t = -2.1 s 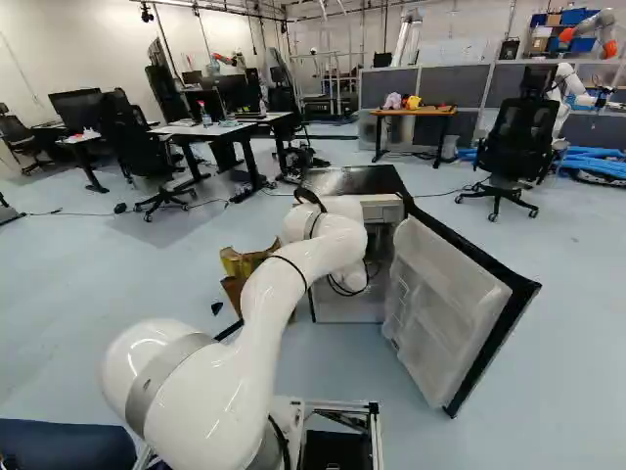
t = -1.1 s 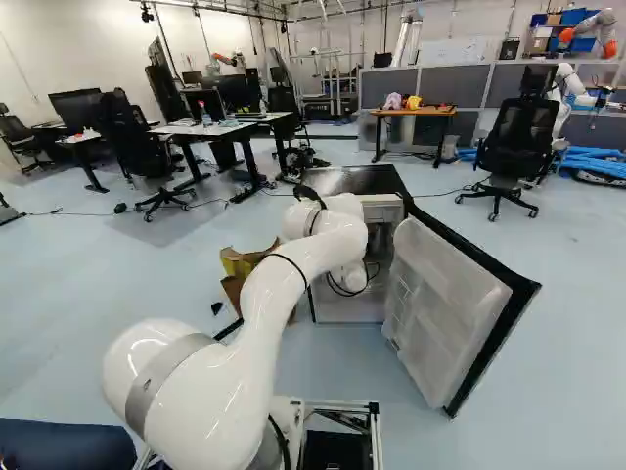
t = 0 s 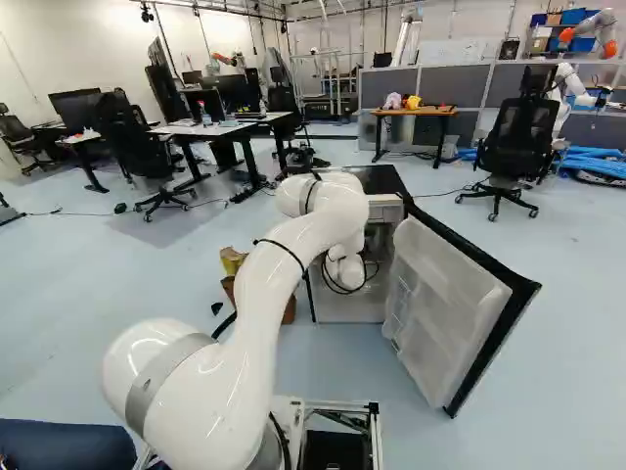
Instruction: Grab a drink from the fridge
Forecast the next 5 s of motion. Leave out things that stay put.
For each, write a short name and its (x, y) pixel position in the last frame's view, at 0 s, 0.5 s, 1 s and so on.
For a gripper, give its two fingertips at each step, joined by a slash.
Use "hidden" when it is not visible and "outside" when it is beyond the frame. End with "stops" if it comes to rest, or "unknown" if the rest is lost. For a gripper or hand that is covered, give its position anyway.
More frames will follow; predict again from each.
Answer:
red soda can: hidden hidden hidden hidden (338, 244) (338, 243) (336, 242) (336, 239) (334, 234) (333, 227) (332, 217)
robot gripper: (337, 243)/(349, 243) (335, 243)/(348, 243) (335, 244)/(347, 244) (333, 245)/(346, 245) (332, 245)/(346, 245) (331, 246)/(344, 246) (330, 245)/(344, 245) (328, 242)/(344, 242) (326, 237)/(343, 237) (325, 230)/(342, 230) (323, 220)/(340, 220)

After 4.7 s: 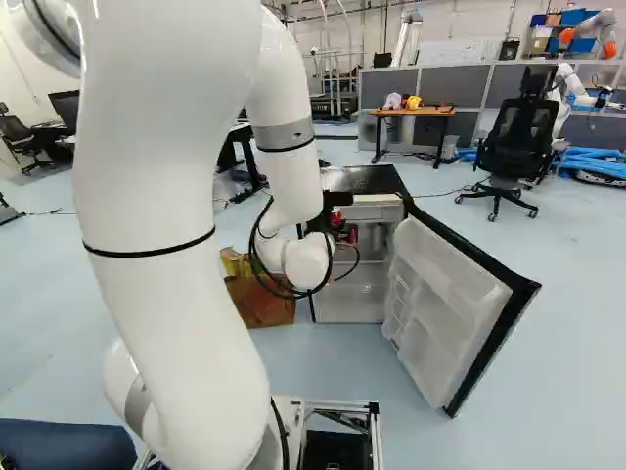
red soda can: (333, 224) (331, 213) (331, 201) (331, 190) (331, 183) (332, 180) (334, 179) (337, 178) (342, 179) (344, 180) hidden
robot gripper: (324, 227)/(341, 227) (322, 216)/(340, 216) (322, 204)/(339, 204) (322, 193)/(339, 193) (322, 185)/(339, 185) (324, 182)/(341, 182) (326, 180)/(343, 180) (330, 179)/(346, 179) (334, 180)/(350, 180) (331, 181)/(357, 181) (329, 182)/(364, 182)

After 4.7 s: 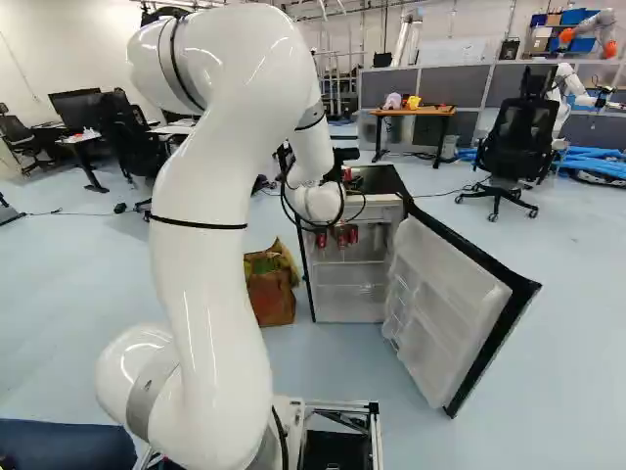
robot gripper: (329, 181)/(360, 181) (329, 182)/(367, 182) (330, 182)/(374, 182) (331, 183)/(380, 183) (343, 182)/(396, 184) (359, 183)/(415, 187) (377, 184)/(435, 191) (398, 186)/(458, 197) (414, 192)/(472, 206) (430, 199)/(487, 216) (442, 207)/(498, 228)

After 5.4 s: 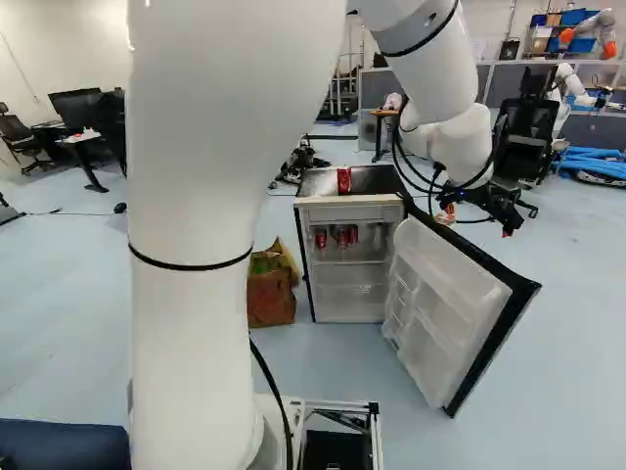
black mini fridge door with white lining: (451, 305) (451, 305) (451, 305) (451, 305) (451, 305) (451, 305) (451, 305) (450, 305) (447, 307) (437, 308) (423, 310)
robot gripper: (450, 212)/(504, 236) (461, 214)/(515, 238) (468, 215)/(519, 241) (470, 218)/(519, 243) (465, 223)/(512, 249) (459, 231)/(504, 258) (458, 236)/(502, 263) (457, 237)/(501, 266) (454, 238)/(498, 270) (448, 241)/(491, 274) (439, 246)/(482, 279)

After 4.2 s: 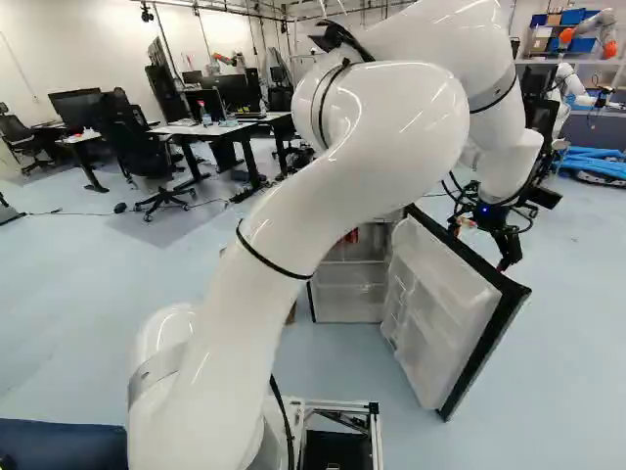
black mini fridge door with white lining: (446, 307) (432, 309) (417, 310) (403, 311) (384, 308) (374, 300) (365, 293) (361, 288) (357, 284) (355, 278) (353, 275)
robot gripper: (453, 239)/(497, 271) (444, 243)/(487, 276) (435, 247)/(478, 280) (426, 252)/(468, 285) (412, 257)/(453, 289) (394, 258)/(434, 291) (378, 259)/(416, 290) (361, 261)/(402, 287) (346, 261)/(388, 284) (335, 258)/(377, 277) (328, 253)/(371, 267)

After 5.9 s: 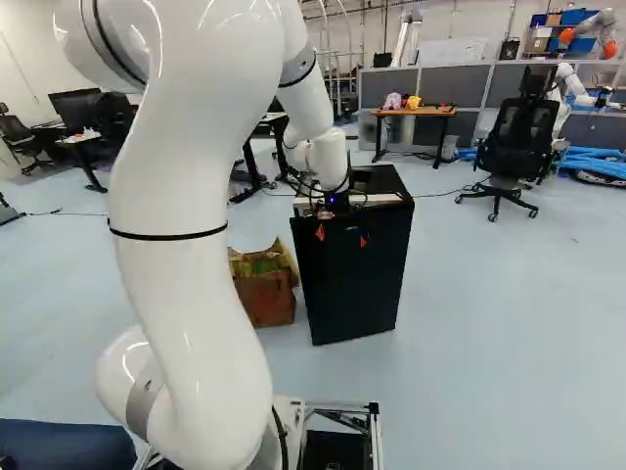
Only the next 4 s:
robot gripper: (322, 240)/(362, 247) (320, 234)/(360, 238) (319, 227)/(358, 230) stops

